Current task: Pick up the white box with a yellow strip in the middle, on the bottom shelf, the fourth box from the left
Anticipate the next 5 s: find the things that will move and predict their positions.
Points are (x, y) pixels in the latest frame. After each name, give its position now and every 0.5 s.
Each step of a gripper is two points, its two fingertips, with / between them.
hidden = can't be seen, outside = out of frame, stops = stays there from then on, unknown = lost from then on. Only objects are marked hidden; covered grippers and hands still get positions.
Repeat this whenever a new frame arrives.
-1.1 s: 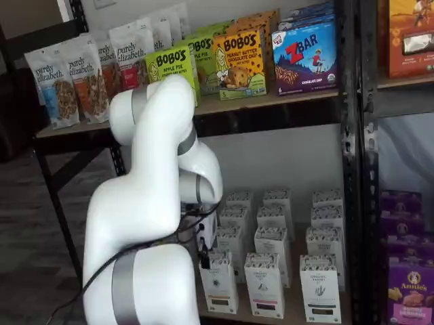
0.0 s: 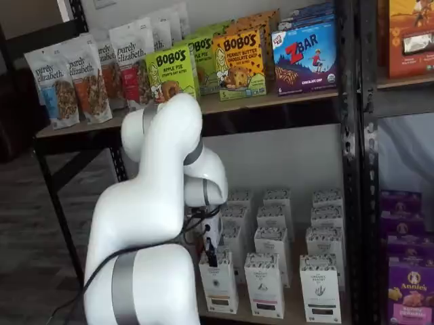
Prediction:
white box with yellow strip: (219, 282) (219, 282) (219, 282) (219, 282) (219, 282) (219, 282) (220, 283) (220, 284) (217, 286) (214, 288) (211, 289)
gripper: (213, 260)/(219, 240) (216, 263)/(222, 244) (218, 267)/(224, 248) (219, 269)/(224, 250) (218, 270)/(223, 253) (219, 270)/(223, 254) (220, 267)/(223, 256) (221, 268)/(224, 257) (217, 271)/(220, 260) (213, 272)/(216, 260) (206, 270)/(210, 257)

